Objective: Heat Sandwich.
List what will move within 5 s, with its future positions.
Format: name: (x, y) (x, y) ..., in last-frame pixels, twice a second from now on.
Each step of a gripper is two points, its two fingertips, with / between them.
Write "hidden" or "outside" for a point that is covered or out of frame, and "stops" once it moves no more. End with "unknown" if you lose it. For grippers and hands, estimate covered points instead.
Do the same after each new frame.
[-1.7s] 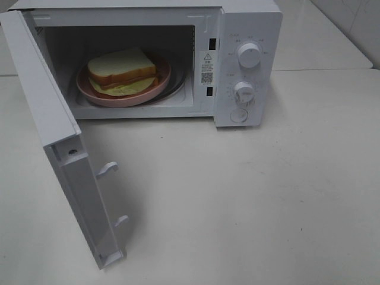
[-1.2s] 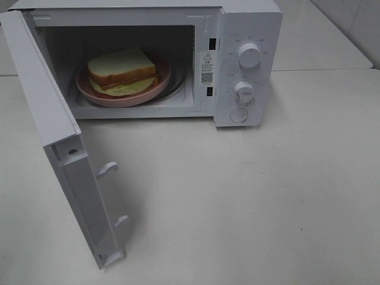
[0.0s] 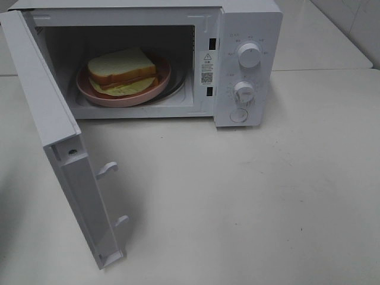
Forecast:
white microwave door: (61, 135) (61, 135) (61, 135) (71, 129) (98, 110) (118, 91) (120, 80) (121, 74) stops
left gripper: outside outside outside (22, 97)/(18, 90) (57, 94)/(51, 87) (91, 83)/(83, 76) (125, 69)/(113, 63) (153, 57)/(138, 51) (175, 55)/(159, 50) (176, 64)/(160, 59) (155, 105)/(142, 100)

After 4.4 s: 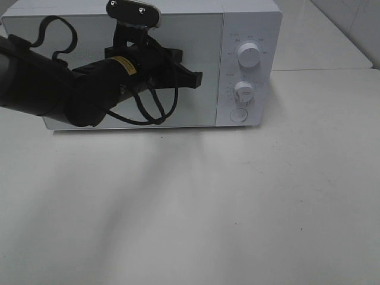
left gripper: (180, 56)/(164, 51) (159, 97)/(146, 92) (138, 138)/(127, 132) (70, 134)/(59, 128) (23, 124)/(10, 119) outside outside outside outside outside outside

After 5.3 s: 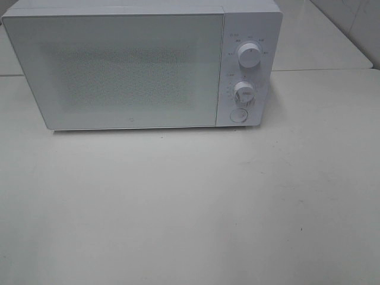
right gripper: outside outside outside outside (340, 82)/(368, 69) (332, 76)/(359, 65) (306, 77)/(333, 71) (275, 88)/(302, 88) (251, 96)/(281, 98) (235, 99)/(268, 100) (230, 95)/(263, 95)

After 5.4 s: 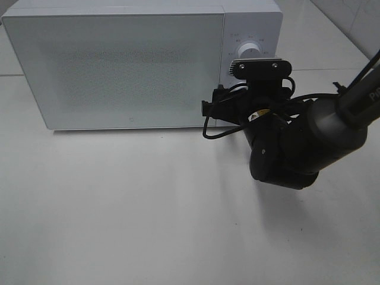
right gripper: (226, 91)/(260, 91) (230, 92)/(257, 92) (235, 93)/(254, 93) (235, 92)/(253, 93) (237, 88)/(252, 98) (241, 84)/(248, 101) (242, 84)/(246, 101) (244, 84)/(245, 101) (244, 82)/(243, 103) (239, 77)/(243, 109) (223, 96)/(241, 113)

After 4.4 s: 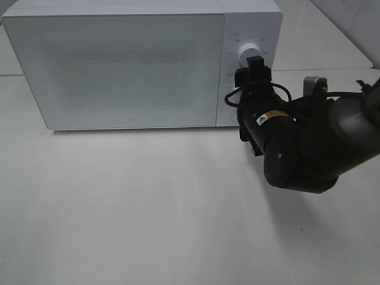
right gripper: (242, 75)/(243, 109) (224, 87)/(241, 110) (220, 131)/(239, 126) outside outside outside outside outside outside outside outside

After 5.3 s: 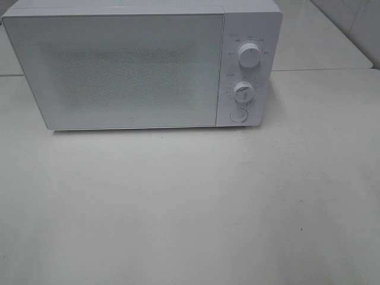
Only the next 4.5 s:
right gripper: outside outside outside (331, 76)/(356, 70) (282, 101)/(308, 101) (243, 119)/(271, 121) (230, 121)/(258, 127) (233, 114)/(255, 127) (239, 115)/(252, 133) (247, 121)/(249, 145)

